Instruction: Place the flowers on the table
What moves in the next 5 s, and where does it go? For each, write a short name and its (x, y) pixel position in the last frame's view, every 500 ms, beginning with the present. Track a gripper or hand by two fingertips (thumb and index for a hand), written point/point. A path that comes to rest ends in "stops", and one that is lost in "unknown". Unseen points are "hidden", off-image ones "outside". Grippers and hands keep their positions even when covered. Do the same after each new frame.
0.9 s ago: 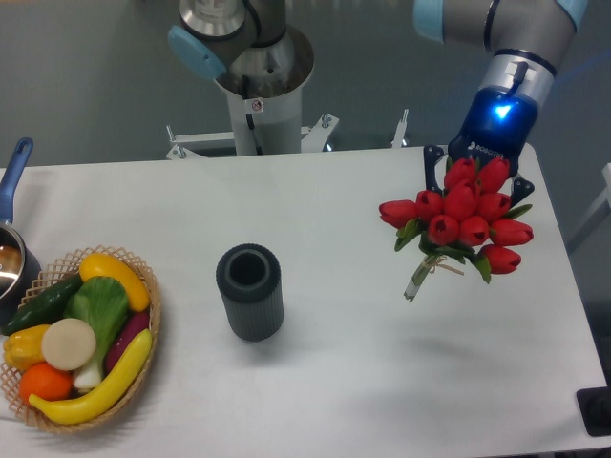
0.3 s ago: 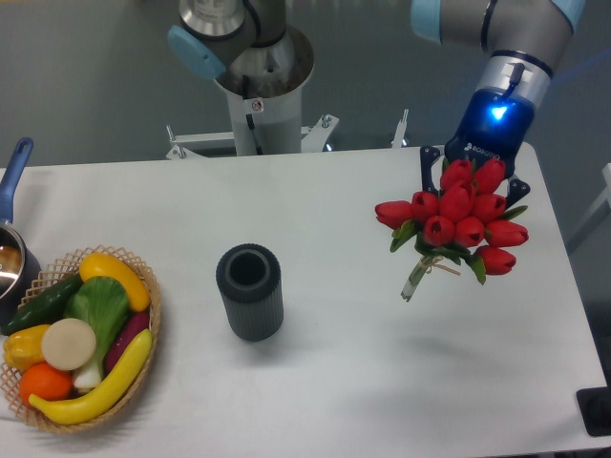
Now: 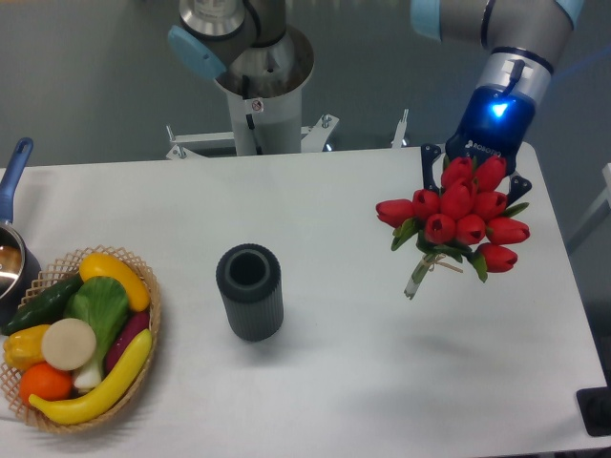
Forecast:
red tulip bouquet: (454, 220) (453, 223) (428, 246) (406, 272) (407, 285) (410, 301) (408, 314) (407, 320) stops
dark grey ribbed vase: (250, 292) (250, 292) (250, 292) (250, 292) (250, 292) (250, 292) (250, 292) (250, 292) (250, 310) (251, 322) (251, 324)
human hand: outside outside outside outside outside outside (223, 440)/(236, 413) (221, 367)/(271, 346) (227, 348)/(288, 324) outside outside
gripper: (457, 242)/(432, 232) (461, 238)/(436, 229) (442, 247)/(419, 239) (429, 256)/(409, 248) (431, 265)/(413, 256) (435, 286)/(418, 276) (432, 302)/(414, 291) (441, 310)/(401, 282) (481, 308)/(428, 282) (533, 284)/(471, 264) (552, 227)/(495, 202)

